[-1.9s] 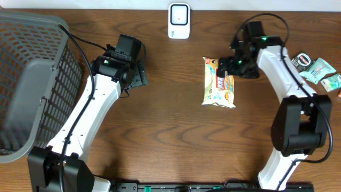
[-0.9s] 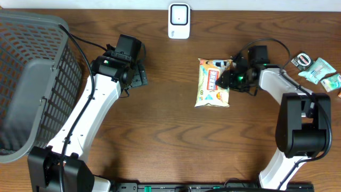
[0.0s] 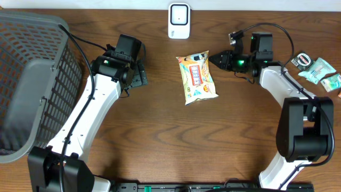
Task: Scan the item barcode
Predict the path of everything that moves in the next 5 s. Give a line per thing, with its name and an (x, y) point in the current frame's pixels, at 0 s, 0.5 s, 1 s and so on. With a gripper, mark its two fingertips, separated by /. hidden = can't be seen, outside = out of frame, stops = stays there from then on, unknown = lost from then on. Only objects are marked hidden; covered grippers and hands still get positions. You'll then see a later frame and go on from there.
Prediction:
yellow wet wipes pack: (197, 78) (197, 78) (197, 78) (186, 74) (192, 39) (183, 21) (177, 6) (182, 5) (200, 19) (222, 36) (229, 38)
right gripper: (208, 59)/(209, 58) (194, 70)/(201, 73) (187, 77)/(194, 76) (187, 74)/(189, 74) (192, 41)/(193, 40) (185, 21)/(186, 20) (180, 5)/(182, 4) (185, 4)/(186, 3) (205, 4)/(206, 3) (230, 6)/(231, 3) (240, 12)/(243, 8)

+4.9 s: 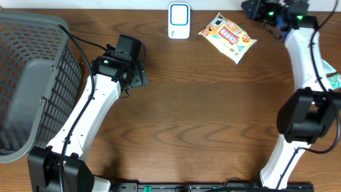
yellow wet wipes pack: (228, 38) (233, 40) (251, 45) (276, 52) (277, 52) (278, 53) (283, 55) (289, 58) stops
small dark box with round label: hidden hidden (302, 61) hidden (310, 61) (310, 61) (316, 61) (321, 60) hidden hidden (323, 59)
teal wipes packet: (318, 70) (318, 70) (319, 71) (321, 72) (321, 72) (321, 72) (324, 74) (326, 75) stops
small green tissue pack: (332, 83) (332, 83) (332, 83) (333, 84) (334, 84) (334, 84) (336, 86) stops
right gripper: (242, 7)/(245, 4) (235, 31)/(238, 24) (244, 47)/(248, 39) (275, 47)/(278, 40) (274, 31)/(278, 22) (250, 38)/(259, 37) (248, 51)/(257, 51) (261, 58)/(266, 55) (266, 61)/(269, 54) (257, 68)/(260, 58) (241, 109)/(244, 99)

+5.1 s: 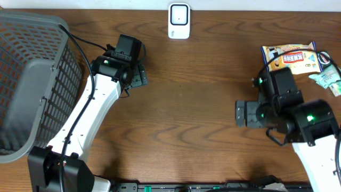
right gripper: (238, 118)/(241, 109) (234, 124)/(237, 112) (230, 126)/(237, 114) (223, 123)/(242, 113) (225, 121)/(253, 109) (228, 113)/(259, 101) (235, 110)/(266, 102) (242, 109)/(274, 105) (248, 108)/(281, 107) stops

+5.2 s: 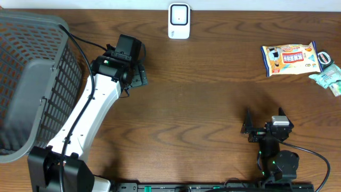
left gripper: (111, 83)/(142, 79) (111, 83)/(142, 79) (111, 83)/(142, 79) (111, 85)/(142, 81) (109, 97)/(140, 95) (109, 100)/(142, 99) (105, 104)/(138, 104) (98, 110)/(132, 111) (96, 111)/(128, 112) (94, 108)/(124, 110) (92, 106)/(122, 108)

